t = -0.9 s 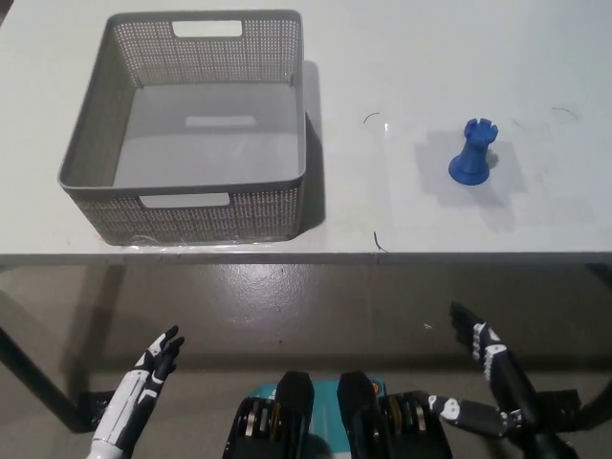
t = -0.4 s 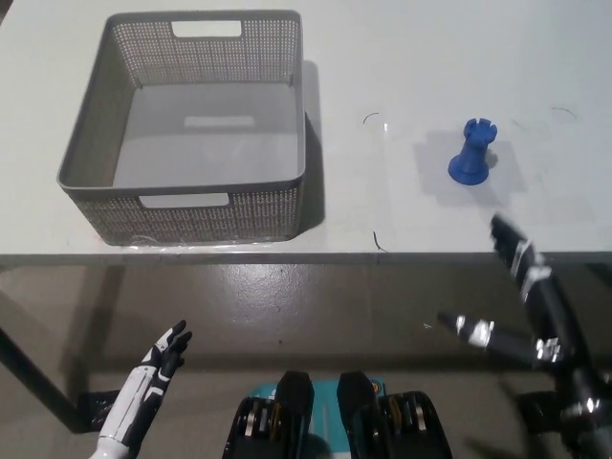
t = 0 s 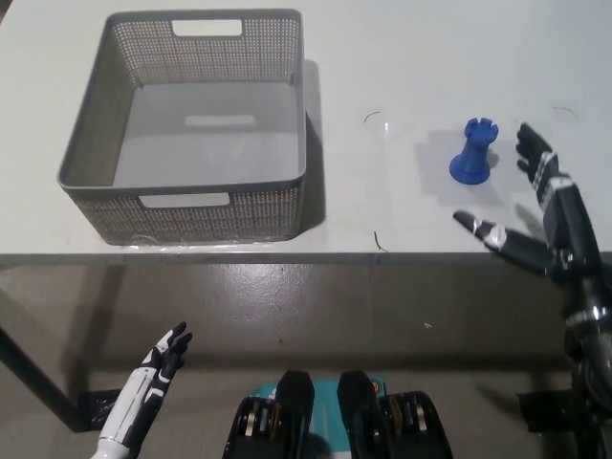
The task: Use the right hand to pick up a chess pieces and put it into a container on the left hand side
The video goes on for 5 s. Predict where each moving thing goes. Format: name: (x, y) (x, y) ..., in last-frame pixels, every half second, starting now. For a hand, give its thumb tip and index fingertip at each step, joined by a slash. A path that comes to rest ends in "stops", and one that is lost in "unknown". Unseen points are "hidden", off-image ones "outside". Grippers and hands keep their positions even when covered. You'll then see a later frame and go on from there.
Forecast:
blue rook chess piece: (473, 153) (473, 153) (473, 153) (473, 153) (476, 152) (475, 134) (439, 66) (321, 10) (210, 49) (190, 123) (176, 187)
left robot hand: (185, 344)/(185, 322) (185, 346)/(185, 324) (186, 347)/(187, 325) (186, 347)/(187, 325) (187, 346)/(188, 324) (188, 344)/(189, 322) (189, 343)/(190, 321) (190, 343)/(191, 321) (192, 340)/(195, 318) (193, 336)/(198, 312) (193, 335)/(199, 312)
right robot hand: (454, 215)/(524, 124) (460, 157)/(526, 90) (449, 153)/(507, 106) (444, 149)/(499, 109) (456, 141)/(506, 114) (467, 118)/(514, 109) (430, 52)/(484, 46) (313, 3)/(357, 0) (191, 27)/(218, 8) (167, 92)/(176, 49) (163, 124)/(182, 58)

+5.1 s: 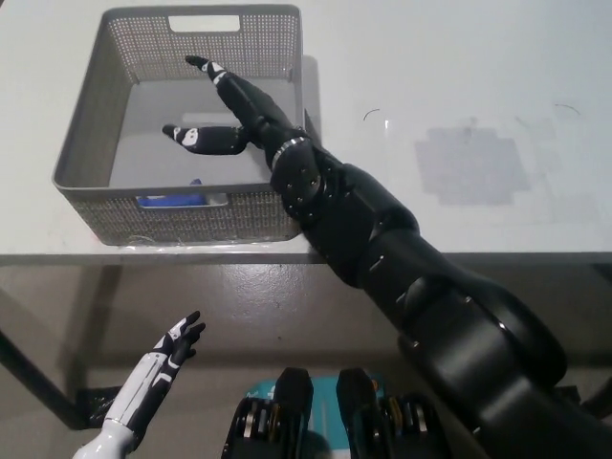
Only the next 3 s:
blue rook chess piece: (174, 199) (174, 195) (177, 201) (180, 210) stops
right robot hand: (163, 129)/(185, 58) (190, 45)/(239, 0) (279, 62)/(339, 31) (405, 216)/(463, 124) (441, 334)/(497, 255) (432, 347)/(484, 273) (430, 341)/(481, 270)

